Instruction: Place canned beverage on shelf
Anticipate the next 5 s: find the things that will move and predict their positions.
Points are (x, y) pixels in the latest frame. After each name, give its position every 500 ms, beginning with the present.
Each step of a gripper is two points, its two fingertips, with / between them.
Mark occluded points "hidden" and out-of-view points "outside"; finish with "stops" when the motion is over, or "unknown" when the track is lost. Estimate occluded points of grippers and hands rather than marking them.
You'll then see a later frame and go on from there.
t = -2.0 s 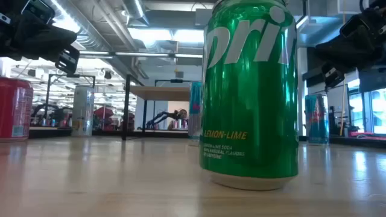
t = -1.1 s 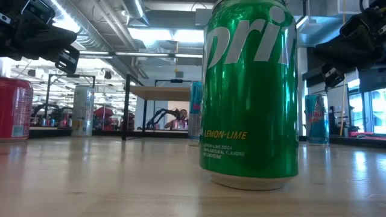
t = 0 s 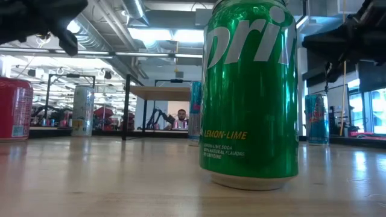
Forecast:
blue Red Bull can: (201, 113) (201, 113) (201, 113) (201, 113) (201, 113) (201, 113) (201, 113) (201, 113) (199, 112) (195, 95) (193, 46)
robot's left gripper: (86, 0)/outside outside outside outside (215, 4)/outside (201, 51)/(216, 39) (202, 73)/(217, 65) (198, 87)/(213, 82) (195, 101)/(208, 98) (196, 82)/(204, 78) (188, 33)/(193, 26)
robot's right gripper: (302, 44)/(301, 46) (301, 43)/(300, 45) (301, 41)/(301, 43) (301, 41)/(301, 43) (302, 39)/(298, 54) (303, 43)/(299, 59) (302, 45)/(298, 61) (302, 47)/(298, 63) (302, 50)/(298, 65) (302, 49)/(299, 64) (298, 34)/(295, 48)

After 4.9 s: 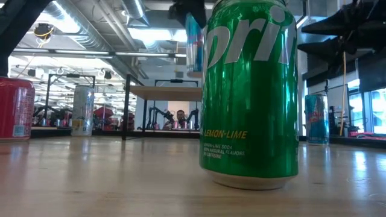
blue Red Bull can: (198, 45) (172, 51) (157, 61) (154, 70) stops
robot's left gripper: (195, 35)/(201, 28) (170, 39)/(174, 35) (157, 54)/(160, 50) (154, 67)/(157, 64) (154, 68)/(158, 65) (157, 56)/(162, 53) (166, 23)/(172, 16) outside outside stops
robot's right gripper: (300, 33)/(297, 47) (291, 38)/(289, 51) (290, 39)/(288, 53) (288, 43)/(288, 55) (288, 45)/(288, 57) (288, 45)/(288, 57) (296, 45)/(299, 52) (310, 69)/(320, 70) (308, 91)/(323, 91) (302, 96)/(317, 96) (300, 94)/(315, 95)

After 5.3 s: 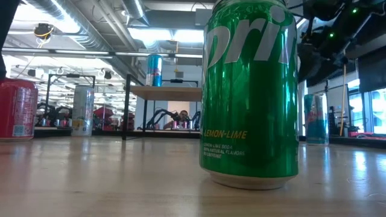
blue Red Bull can: (316, 119) (316, 119) (316, 118) (315, 113) (283, 109) (243, 105) (203, 101) (187, 110) stops
robot's left gripper: outside outside outside outside outside outside outside (138, 23)/(135, 6) (149, 40)/(148, 13) (177, 55)/(184, 34) (182, 90)/(193, 78)
robot's right gripper: (297, 83)/(311, 84) (303, 97)/(317, 98) (305, 107)/(319, 108) (308, 106)/(316, 106) (298, 66)/(302, 74) (251, 52)/(253, 62) (198, 82)/(201, 86) (183, 94)/(189, 99) (197, 47)/(203, 59) (251, 10)/(249, 26) (268, 5)/(263, 20)

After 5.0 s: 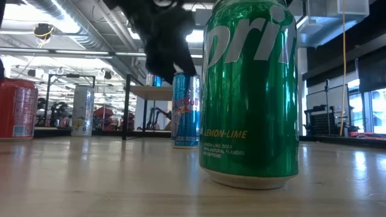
blue Red Bull can: (186, 110) (186, 110) (178, 68) (162, 40) (149, 65) stops
green Sprite can: (250, 92) (250, 92) (250, 92) (250, 92) (250, 92) (250, 92) (250, 92) (250, 92) (250, 92) (247, 89) (232, 70)
robot's left gripper: (182, 90)/(193, 78) (187, 96)/(194, 91) (180, 45)/(183, 35) (162, 34)/(166, 29) (151, 59)/(157, 56) (150, 61)/(158, 56) (157, 29)/(165, 21) (173, 1)/outside outside outside outside
robot's right gripper: (268, 5)/(263, 20) (268, 5)/(263, 20) (263, 4)/(261, 19) (251, 3)/(253, 18) (248, 6)/(252, 21) (248, 6)/(252, 21) (248, 6)/(252, 21) outside/(252, 20) outside outside (249, 5)/(233, 61)

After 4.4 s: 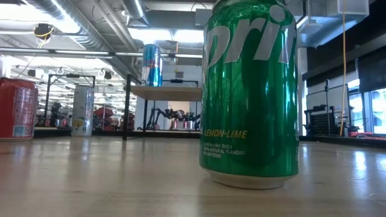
green Sprite can: (250, 92) (235, 74) (220, 56) (206, 41) (192, 44) (184, 51) (181, 61) (177, 71) stops
robot's right gripper: outside outside/(233, 54) (242, 36)/(232, 70) outside/(191, 10) (174, 10)/(183, 22) (183, 42)/(190, 48) (177, 58)/(184, 63) (173, 59)/(181, 64) (173, 60)/(181, 65) (169, 56)/(180, 63) (168, 55)/(178, 60)

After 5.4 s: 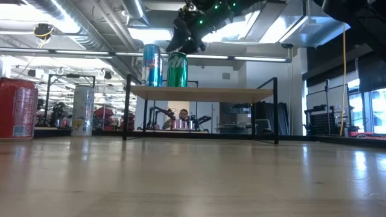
green Sprite can: hidden hidden hidden hidden hidden hidden hidden (315, 77) (249, 84) (212, 110) (210, 111)
robot's left gripper: outside outside outside outside outside outside outside outside (83, 1)/outside (81, 13)/outside (81, 13)/outside
robot's right gripper: (168, 49)/(177, 55) outside/(214, 13) outside (356, 13)/(348, 33) outside outside outside outside/(376, 66) (254, 52)/(251, 60) (217, 77)/(216, 83) (209, 48)/(212, 65)

